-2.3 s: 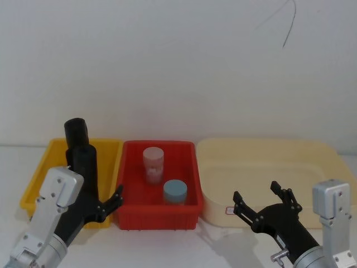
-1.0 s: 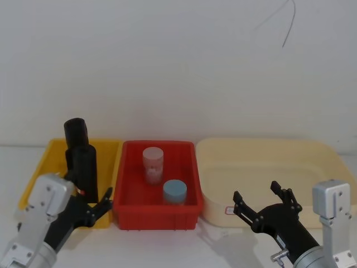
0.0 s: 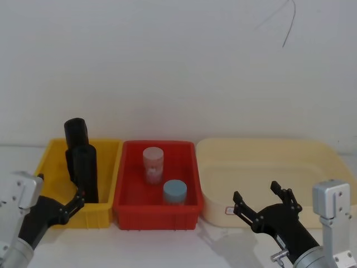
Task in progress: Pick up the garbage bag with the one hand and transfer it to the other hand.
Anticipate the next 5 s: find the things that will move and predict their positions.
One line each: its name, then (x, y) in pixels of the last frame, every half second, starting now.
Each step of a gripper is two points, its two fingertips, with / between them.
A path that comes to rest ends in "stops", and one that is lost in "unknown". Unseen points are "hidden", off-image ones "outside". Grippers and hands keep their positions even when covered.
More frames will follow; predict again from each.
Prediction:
black garbage bag roll: (86, 178) (86, 178) (86, 178) (87, 175) (90, 166) (110, 149) (134, 129) (177, 140) (200, 148) (204, 150) (208, 151)
robot's left gripper: (44, 175)/(82, 188) (58, 168)/(94, 180) (70, 154)/(105, 165) (79, 147)/(102, 153) (83, 137)/(102, 142) (96, 106)/(116, 114) (132, 93)/(151, 103) (177, 105)/(193, 115) (200, 112)/(215, 122) (206, 114)/(221, 124) (208, 115)/(223, 125)
robot's right gripper: (234, 197)/(270, 186) (234, 197)/(270, 186) (234, 197)/(270, 186) (234, 197)/(270, 186) (234, 197)/(270, 186) (234, 197)/(270, 186) (234, 197)/(270, 186) (234, 197)/(270, 186) (231, 196)/(266, 185) (211, 196)/(245, 181) (199, 197)/(231, 181)

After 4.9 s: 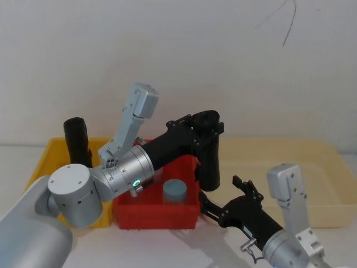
black garbage bag roll: (208, 151) (208, 151) (208, 151) (208, 151) (207, 151) (208, 149) (226, 148) (261, 158) (284, 179) (293, 187) (302, 195)
robot's left gripper: (208, 115)/(223, 125) (208, 115)/(223, 125) (209, 115)/(223, 125) (209, 115)/(223, 125) (209, 115)/(223, 125) (206, 113)/(226, 127) (203, 111)/(229, 130) (203, 111)/(229, 130) (203, 111)/(229, 130) (193, 111)/(221, 127) (155, 112)/(185, 124)
robot's right gripper: (199, 197)/(232, 182) (198, 190)/(229, 175) (189, 178)/(220, 164) (185, 170)/(209, 159) (188, 165)/(203, 158) (189, 164)/(204, 157) (206, 160)/(221, 155) (247, 156)/(262, 154) (284, 148)/(312, 146) (290, 123)/(326, 118) (264, 115)/(299, 106)

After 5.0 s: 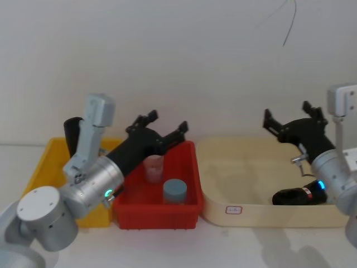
blue-lidded toothpick jar: (175, 197) (175, 197) (175, 197) (175, 197) (175, 197) (175, 197) (175, 197) (175, 197) (175, 197) (175, 195) (193, 164)
robot's left gripper: (155, 112)/(185, 124) (115, 113)/(147, 122) (102, 113)/(135, 122) (98, 113)/(131, 122) stops
robot's right gripper: (264, 115)/(299, 106) (216, 143)/(248, 131) (173, 178)/(202, 162) (155, 197)/(182, 178) (153, 198)/(179, 180) (154, 195)/(180, 177) (155, 195)/(181, 177) (154, 199)/(180, 181) (159, 195)/(180, 181) (161, 192)/(178, 180) (174, 158)/(192, 147)

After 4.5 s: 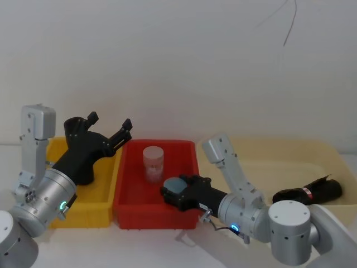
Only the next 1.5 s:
blue-lidded toothpick jar: (175, 195) (193, 164) (217, 160) (245, 173)
robot's right gripper: (161, 192)/(178, 180) (174, 158)/(192, 147) (213, 130)/(233, 121) (233, 143)/(259, 131)

